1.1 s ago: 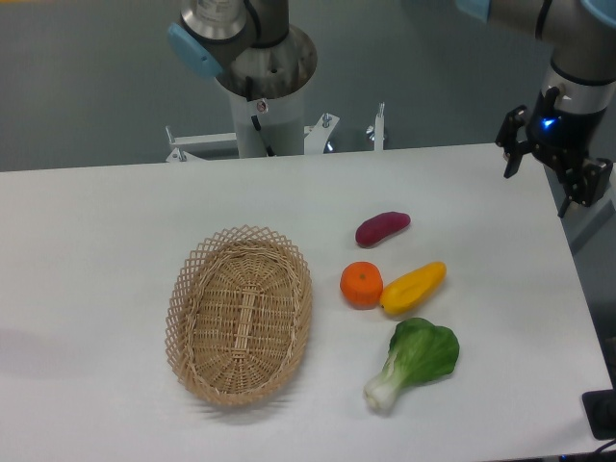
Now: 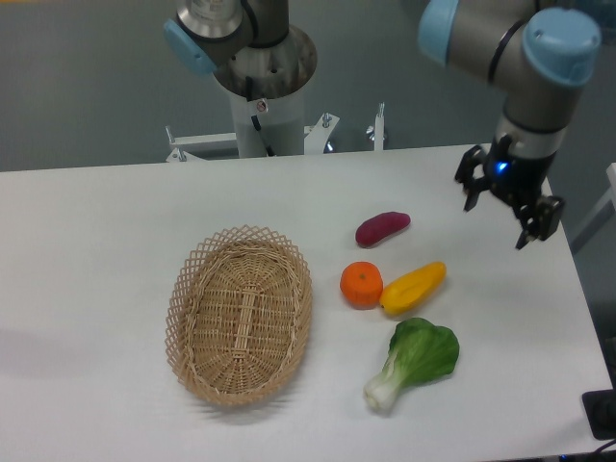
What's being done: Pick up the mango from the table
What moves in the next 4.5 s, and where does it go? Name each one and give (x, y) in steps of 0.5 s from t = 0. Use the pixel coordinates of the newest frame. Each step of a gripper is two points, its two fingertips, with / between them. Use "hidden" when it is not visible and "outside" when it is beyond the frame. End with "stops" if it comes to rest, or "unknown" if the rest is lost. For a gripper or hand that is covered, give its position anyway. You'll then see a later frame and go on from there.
yellow mango: (413, 288) (413, 288) (413, 288) (413, 288) (413, 290) (418, 292) (434, 288) (448, 284) (446, 288) (443, 282)
gripper: (518, 243)/(470, 208) (479, 287)/(434, 255) (467, 297)/(426, 265) (450, 297)/(412, 265) (442, 295)/(405, 263) (434, 292)/(418, 279) (442, 291)/(428, 279) (474, 279)/(457, 265) (471, 286)/(449, 273) (466, 279)/(443, 266)

